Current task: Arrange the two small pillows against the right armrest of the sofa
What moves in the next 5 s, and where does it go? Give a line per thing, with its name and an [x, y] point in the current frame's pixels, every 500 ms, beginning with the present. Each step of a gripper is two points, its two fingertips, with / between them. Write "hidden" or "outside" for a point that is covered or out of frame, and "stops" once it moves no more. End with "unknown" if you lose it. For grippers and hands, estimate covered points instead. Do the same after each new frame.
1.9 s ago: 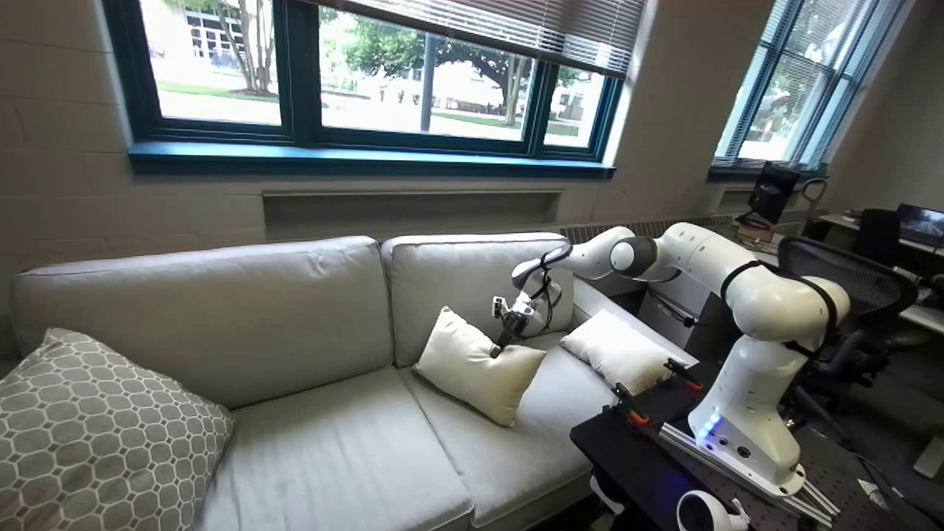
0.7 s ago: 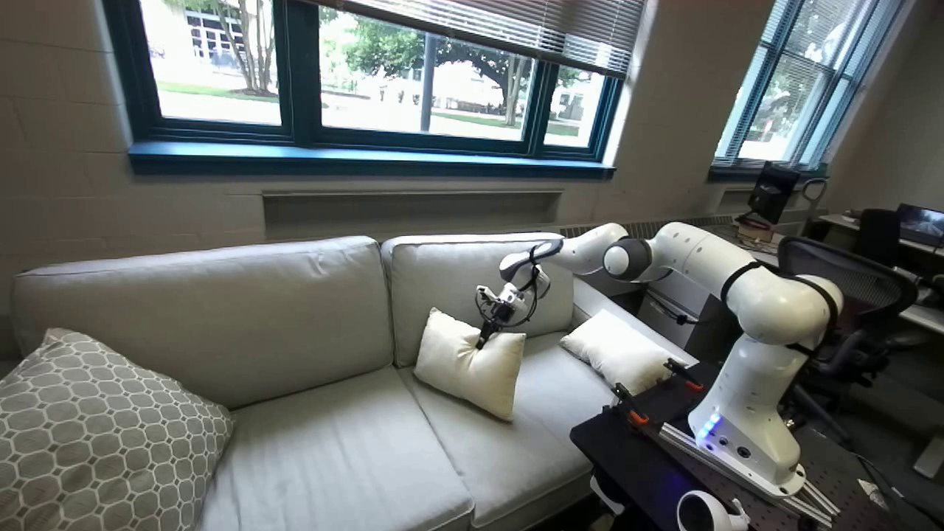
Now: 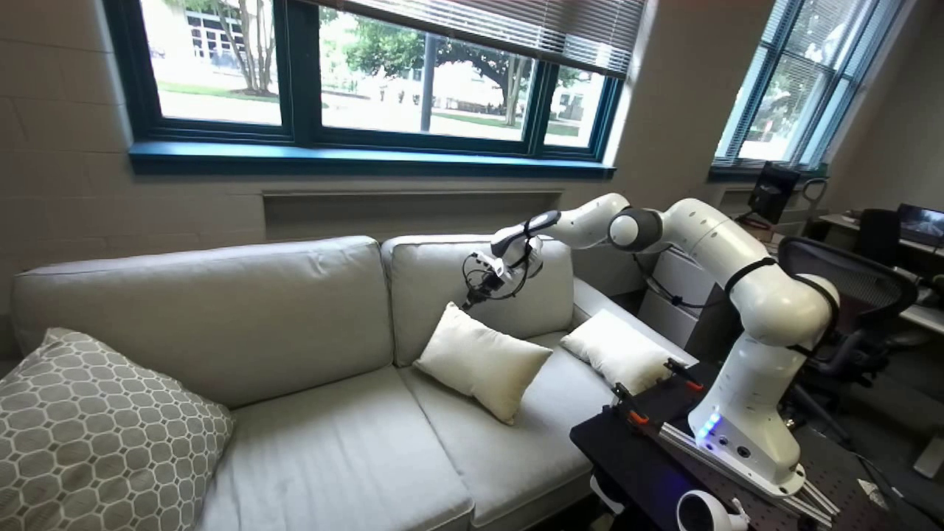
gripper: [465, 308]/[466, 308] [483, 302]/[485, 302] [486, 311]/[493, 310] [510, 331]/[513, 335] [515, 336]/[518, 341] [518, 341]/[521, 344] [520, 343]/[526, 344] [512, 348]/[518, 349] [508, 351]/[512, 354] [500, 358]/[502, 364] [495, 364]/[496, 366]

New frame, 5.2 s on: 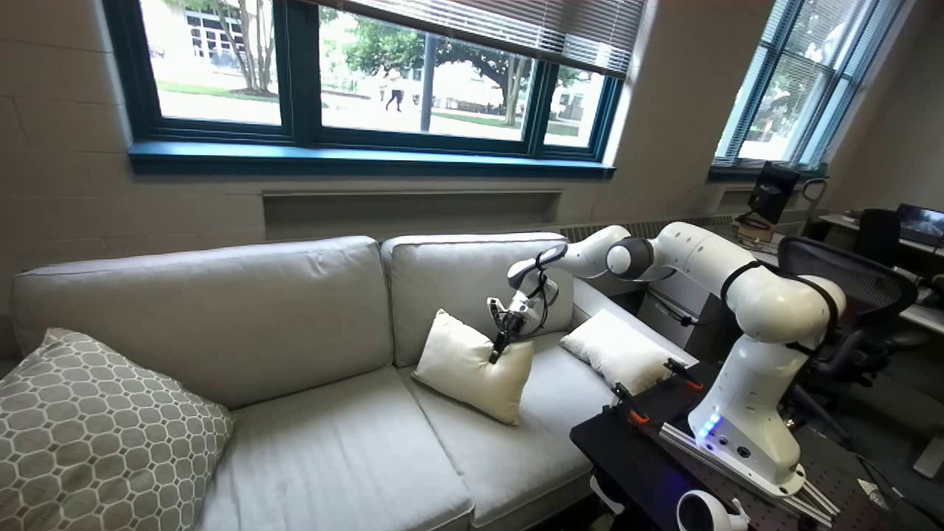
gripper: [493, 362]/[494, 363] [481, 343]/[482, 343] [468, 311]/[469, 312] [473, 313]/[475, 316] [498, 329]/[505, 336] [517, 335]/[524, 344] [522, 343]/[532, 344] [520, 346]/[527, 350] [513, 344]/[519, 350] [496, 353]/[500, 358] [496, 363]/[500, 366]

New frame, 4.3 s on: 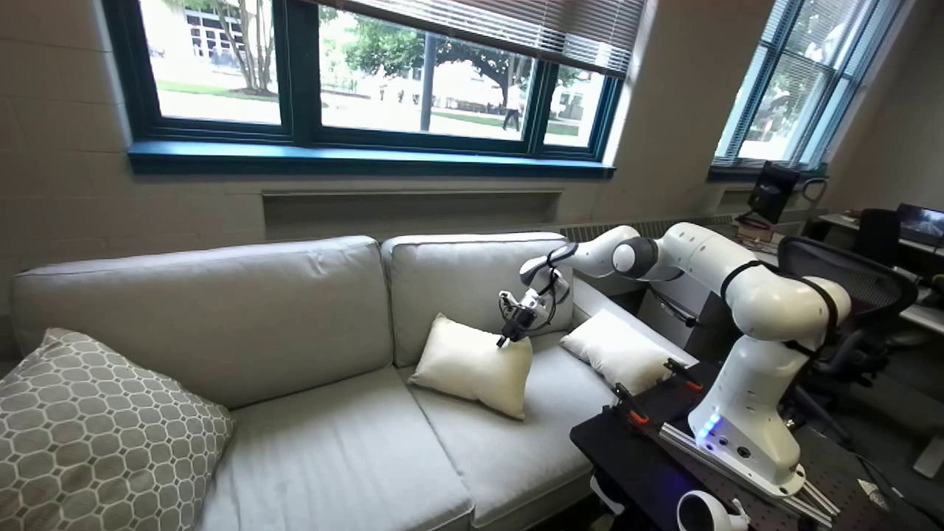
small cream pillow: [472, 366] [470, 366] [469, 367] [468, 367] [469, 366] [472, 365] [475, 356] [490, 347] [525, 342] [555, 347] [585, 354]
gripper: [500, 346]/[506, 352] [495, 361]/[501, 365] [495, 361]/[498, 363] [490, 357]/[491, 358] [490, 352]/[491, 353] [501, 352]/[502, 353] [500, 327]/[501, 328] [511, 313]/[513, 314] [553, 306]/[554, 307] [588, 327]/[590, 328] [619, 352]/[620, 353]

